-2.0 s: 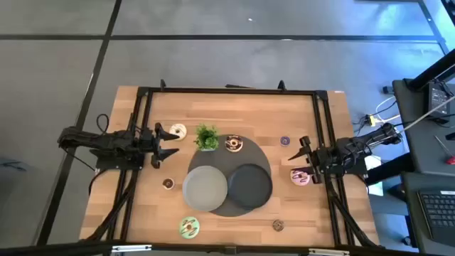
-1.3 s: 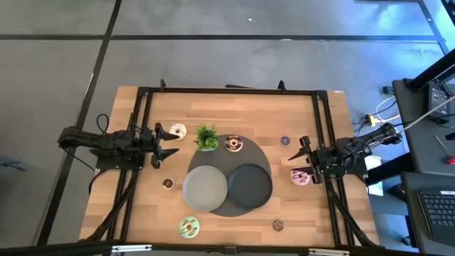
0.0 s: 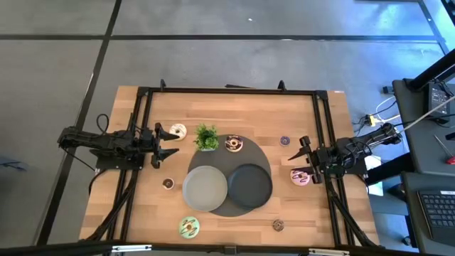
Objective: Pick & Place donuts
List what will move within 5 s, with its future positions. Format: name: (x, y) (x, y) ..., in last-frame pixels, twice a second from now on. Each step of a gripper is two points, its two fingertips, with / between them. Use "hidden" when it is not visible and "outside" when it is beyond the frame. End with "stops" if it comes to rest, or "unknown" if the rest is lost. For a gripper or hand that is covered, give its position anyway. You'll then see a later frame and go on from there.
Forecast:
small purple donut: (285, 141) (285, 141) (285, 141) (285, 141) (285, 141) hidden hidden hidden hidden (250, 166) hidden
robot's right gripper: (291, 170)/(288, 161) (291, 170)/(288, 161) (291, 169)/(288, 161) (287, 152)/(287, 143) (285, 136)/(290, 131) (285, 134)/(290, 131) (286, 138)/(291, 135) (286, 140)/(292, 138) (288, 139)/(289, 139) (256, 159)/(256, 159) (248, 176)/(248, 175)

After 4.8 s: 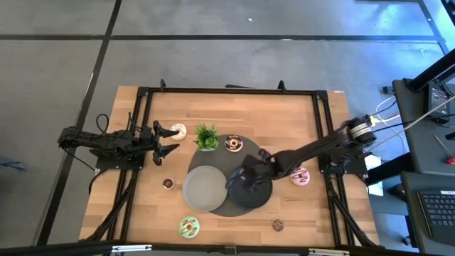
robot's right gripper: (247, 173)/(247, 172) (251, 176)/(251, 175) (251, 177)/(252, 175) (254, 181)/(257, 177) (273, 218)/(274, 212) (278, 225)/(279, 220) (280, 221)/(280, 219) (281, 213)/(281, 213) (260, 184)/(260, 184) stops

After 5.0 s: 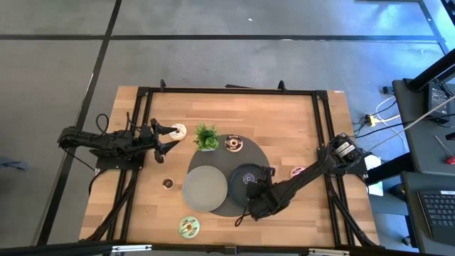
large white donut: (178, 132) (178, 132) (178, 132) (178, 132) (178, 132) (178, 132) (178, 132) (180, 132) (183, 132) (188, 164) (195, 179)
robot's left gripper: (178, 130)/(180, 141) (178, 130)/(180, 141) (176, 128)/(177, 140) (170, 125)/(178, 131) (166, 126)/(176, 129) (168, 127)/(177, 130) (169, 128)/(177, 131) (172, 129)/(175, 130) (178, 126)/(179, 126) (185, 165)/(185, 166) (195, 174)/(195, 174)
robot's right gripper: (258, 185)/(258, 184) (258, 186)/(259, 184) (268, 186)/(269, 182) stops

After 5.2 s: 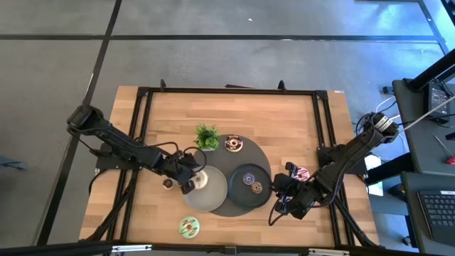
small chocolate donut: (168, 183) (168, 183) (168, 183) (168, 183) hidden hidden hidden (214, 164) (230, 161) (233, 158) (233, 157)
robot's left gripper: (196, 174)/(196, 175) (195, 174)/(196, 176) (195, 172)/(196, 177) (186, 173)/(188, 179) (166, 176)/(170, 180) (166, 179)/(169, 182) (169, 182)/(169, 182) (208, 166)/(208, 166) (230, 158)/(231, 158) stops
robot's right gripper: (269, 188)/(270, 185) (269, 188)/(270, 185) (269, 188)/(270, 185) (269, 188)/(270, 185) (269, 188)/(270, 185) (269, 188)/(270, 185) (268, 188)/(269, 185) (247, 188)/(248, 185) (233, 181)/(235, 171) (234, 167)/(237, 160) (234, 159)/(236, 156)

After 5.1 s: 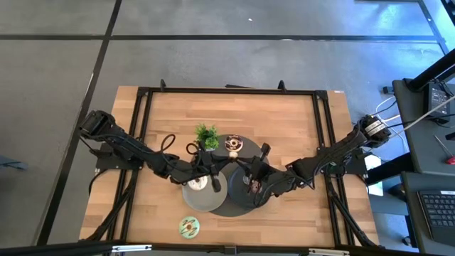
small chocolate donut: (233, 157) (237, 169) (241, 181) (244, 189) (244, 189) stops
robot's left gripper: (232, 159)/(233, 159) (228, 156)/(229, 159) (218, 157)/(221, 164) (220, 161)/(222, 168) (220, 161)/(222, 168) (220, 161)/(222, 168) (220, 161)/(222, 168) (228, 151)/(230, 158) (236, 154)/(236, 161) (242, 146)/(242, 151) (238, 144)/(238, 149)
robot's right gripper: (235, 158)/(235, 157) (237, 155)/(237, 155) (243, 179)/(243, 179) (249, 190)/(249, 190) (249, 189)/(249, 189) (249, 189)/(249, 188) (247, 187)/(248, 184) (258, 183)/(259, 180) (261, 185)/(263, 181) (271, 184)/(272, 180) (272, 183)/(274, 180)

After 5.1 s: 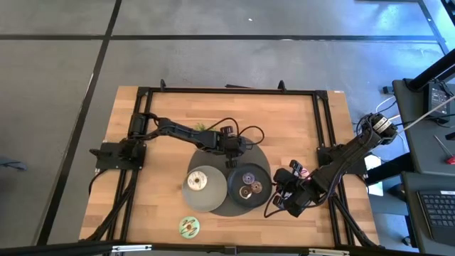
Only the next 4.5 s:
large chocolate drizzled donut: hidden hidden (230, 159) (217, 189) (215, 186) stops
robot's left gripper: (237, 145)/(238, 150) (237, 148)/(237, 148) (231, 165)/(231, 165) (220, 195)/(220, 195) (220, 191)/(220, 191) (220, 190)/(220, 192) (219, 187)/(219, 189) (216, 187)/(216, 192) (200, 214)/(199, 220) (193, 215)/(193, 220)

